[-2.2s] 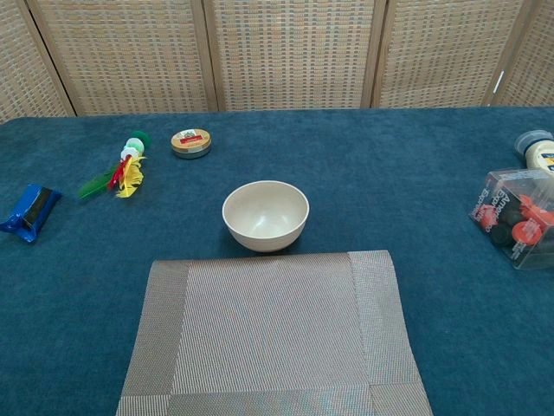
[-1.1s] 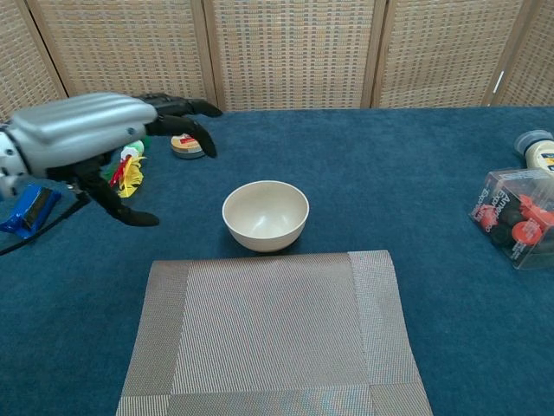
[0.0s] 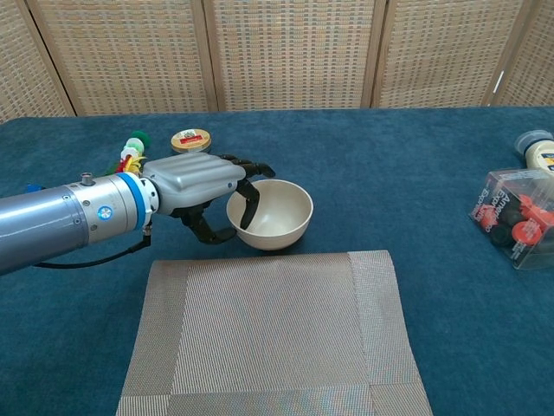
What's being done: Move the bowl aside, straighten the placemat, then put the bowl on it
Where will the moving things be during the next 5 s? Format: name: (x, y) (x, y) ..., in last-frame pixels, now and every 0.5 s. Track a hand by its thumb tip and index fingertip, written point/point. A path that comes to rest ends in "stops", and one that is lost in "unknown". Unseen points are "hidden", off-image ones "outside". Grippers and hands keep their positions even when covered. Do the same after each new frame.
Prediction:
cream bowl: (270, 214) (236, 182) (177, 127) (43, 147) (1, 180) (0, 193) stops
left robot hand: (234, 231)/(243, 227) (201, 197)/(207, 191) (141, 137)/(147, 128) outside outside outside (41, 291)/(92, 237) (63, 350)/(113, 307) (88, 411)/(136, 391) (103, 414)/(141, 413) (126, 414)/(147, 414)

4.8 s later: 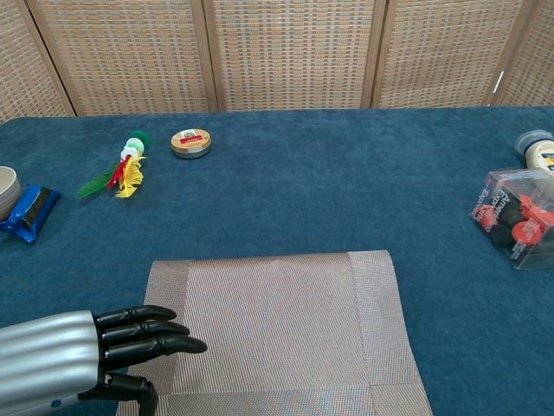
grey woven placemat: (274, 342) (275, 341) (278, 340) (280, 339) (282, 336) (280, 338) (280, 300) (253, 273) (245, 288) stops
left robot hand: (117, 414)/(145, 414) (138, 414)/(150, 414) (150, 414)/(158, 414) (157, 414)/(164, 414) (148, 414)/(157, 414) (173, 333)/(179, 330) (189, 189)/(194, 185) (154, 114)/(156, 109) (76, 116)/(47, 60) outside outside
right robot hand: outside outside outside outside outside outside outside outside outside (552, 303)/(525, 201) (509, 368)/(417, 271)

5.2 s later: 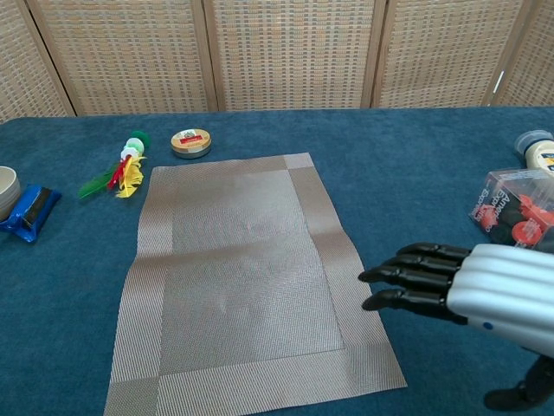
grey woven placemat: (245, 292) (245, 292) (245, 292) (241, 289) (259, 296) (316, 320) (394, 284) (345, 244) (325, 250) stops
right robot hand: (486, 400)/(364, 306) (427, 405)/(315, 326) (404, 392)/(300, 317) (378, 373)/(304, 324) (378, 349)/(354, 341) (442, 343)/(432, 346) (452, 202)/(436, 197) (387, 159)/(375, 156) (417, 130)/(323, 104) (525, 167)/(448, 58) outside

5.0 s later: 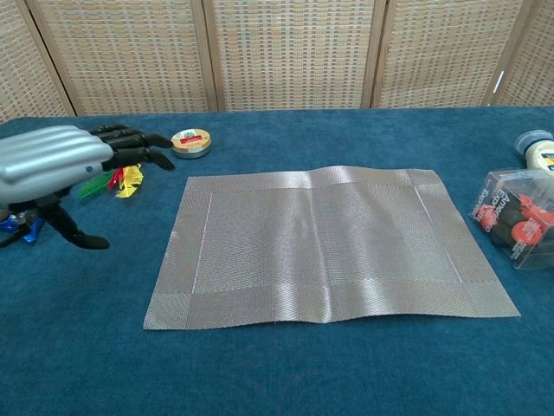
grey woven placemat: (325, 250) (325, 250) (325, 250) (332, 248) (341, 246) (343, 246) (343, 272) (322, 299) (295, 312) stops
left robot hand: (107, 245)/(172, 167) (144, 276)/(205, 224) (154, 284)/(214, 236) (169, 279)/(225, 243) (185, 269)/(225, 248) (198, 266)/(216, 258) (203, 305)/(221, 304) (171, 337)/(186, 344) (121, 333)/(132, 341) (117, 324)/(136, 324) (107, 336)/(138, 325)

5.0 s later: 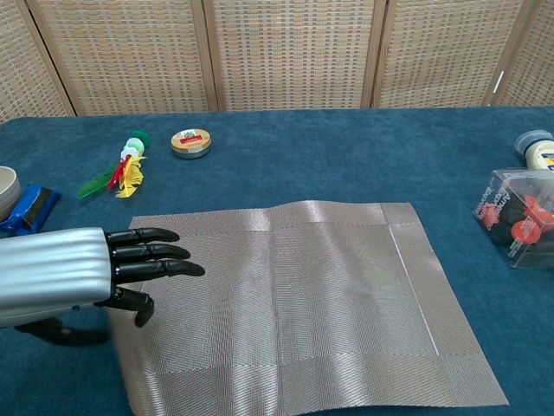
cream bowl: (0, 194) (0, 194) (0, 194) (0, 194) (0, 192) (4, 182) (86, 149) (271, 236) (298, 264) (280, 271) (281, 270)
grey woven placemat: (292, 314) (277, 316) stops
left robot hand: (107, 336)/(138, 325) (29, 277)/(113, 177) outside outside outside outside (41, 155)/(47, 142) (218, 237)/(229, 231) (249, 268)/(258, 264) (195, 270)/(262, 171) (67, 162)/(95, 37)

